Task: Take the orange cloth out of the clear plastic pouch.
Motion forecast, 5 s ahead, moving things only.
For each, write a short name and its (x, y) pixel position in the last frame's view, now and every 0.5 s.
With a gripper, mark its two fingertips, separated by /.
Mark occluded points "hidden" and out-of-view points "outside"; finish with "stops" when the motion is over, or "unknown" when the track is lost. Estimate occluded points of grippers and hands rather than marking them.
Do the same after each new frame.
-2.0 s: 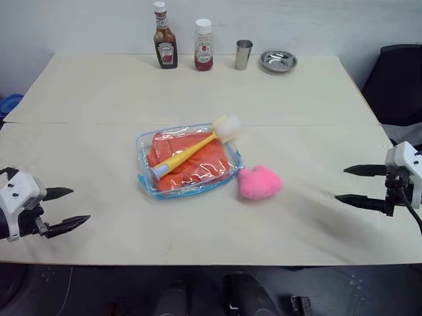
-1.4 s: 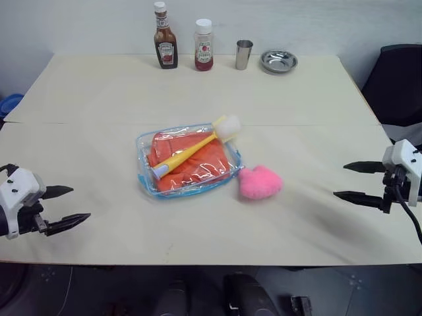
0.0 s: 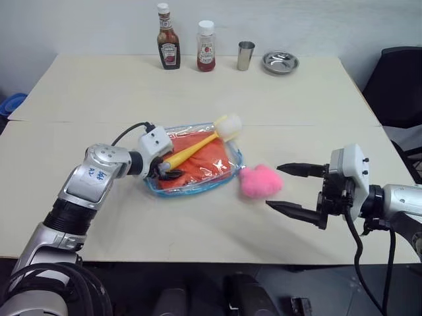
yellow sponge brush: (198, 146) (181, 124) (58, 141) (55, 159) stops
clear plastic pouch with blue trim: (187, 161) (187, 161) (194, 159) (194, 159) (191, 159) (191, 152) (182, 168) (188, 163) stops
orange cloth: (187, 160) (187, 160) (194, 159) (194, 159) (192, 158) (191, 151) (180, 167) (187, 161) stops
pink plush zipper charm: (260, 182) (260, 182) (260, 182) (260, 182) (260, 182) (260, 182) (256, 185) (258, 186) (257, 188) (235, 210) (226, 219)
left gripper: (171, 163)/(184, 172) (153, 145)/(164, 155) (47, 171)/(61, 172) (32, 146)/(65, 160) (177, 180)/(184, 199) (182, 180)/(184, 182) (158, 194)/(159, 197) (175, 176)/(174, 196) (175, 174)/(175, 194) (183, 170)/(184, 192) (218, 193)/(215, 212)
right gripper: (276, 168)/(265, 201) (264, 169)/(257, 205) (250, 169)/(248, 205) (255, 172)/(253, 206) (262, 173)/(255, 208) (264, 175)/(255, 209) (265, 184)/(260, 219) (275, 178)/(264, 209) (271, 188)/(262, 201) (250, 217)/(248, 222) (238, 224)/(236, 229)

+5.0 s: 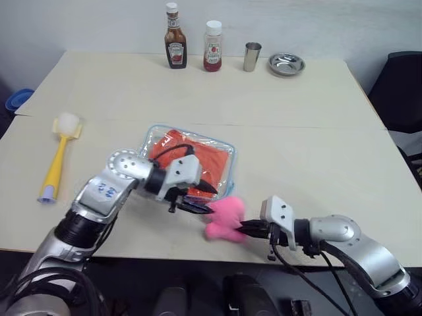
clear plastic pouch with blue trim: (187, 165) (187, 165) (187, 164) (190, 162) (193, 160) (198, 160) (202, 162) (205, 163) (202, 169) (202, 169) (208, 166)
orange cloth: (187, 164) (188, 164) (187, 163) (190, 160) (193, 158) (196, 159) (200, 160) (204, 163) (202, 168) (201, 168) (206, 164)
pink plush zipper charm: (226, 219) (229, 220) (234, 220) (220, 212) (205, 205) (179, 197) (133, 183) (117, 178) (131, 186) (130, 190) (133, 186)
left gripper: (218, 193)/(215, 212) (231, 205)/(225, 223) (231, 209)/(229, 215) (214, 204)/(213, 211) (198, 200)/(197, 206) (171, 196)/(171, 200) (126, 184)/(126, 187) (109, 180)/(109, 184) (109, 184)/(124, 198) (162, 177)/(162, 205) (177, 178)/(176, 190)
right gripper: (238, 224)/(236, 229) (260, 205)/(258, 228) (230, 174)/(232, 193) (233, 175)/(235, 188) (236, 176)/(238, 183) (243, 177)/(245, 180) (250, 179)/(252, 182) (258, 180)/(259, 183) (261, 172)/(264, 201) (258, 188)/(258, 222) (254, 191)/(251, 223)

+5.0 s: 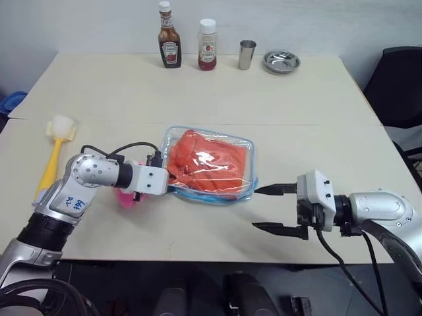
clear plastic pouch with blue trim: (208, 166) (218, 172) (224, 170) (224, 170) (224, 170) (228, 171) (231, 169) (233, 167) (237, 165) (232, 170) (226, 175)
orange cloth: (206, 164) (215, 169) (220, 165) (220, 165) (220, 165) (226, 168) (228, 165) (229, 162) (243, 171) (270, 168) (297, 164)
pink plush zipper charm: (133, 186) (142, 190) (153, 190) (153, 190) (153, 190) (163, 190) (169, 191) (176, 191) (184, 186) (173, 192) (161, 198)
left gripper: (177, 178)/(176, 190) (187, 180)/(187, 184) (195, 181)/(195, 186) (193, 183)/(191, 192) (189, 186)/(189, 190) (201, 182)/(201, 186) (209, 180)/(209, 184) (216, 176)/(216, 180) (221, 159)/(222, 162) (206, 173)/(206, 177) (191, 188)/(191, 192)
right gripper: (254, 191)/(251, 223) (253, 190)/(250, 223) (241, 199)/(239, 216) (244, 203)/(243, 219) (247, 203)/(245, 219) (241, 197)/(239, 213) (236, 185)/(229, 199) (232, 174)/(228, 184) (250, 188)/(249, 192) (278, 181)/(277, 184) (306, 174)/(305, 177)

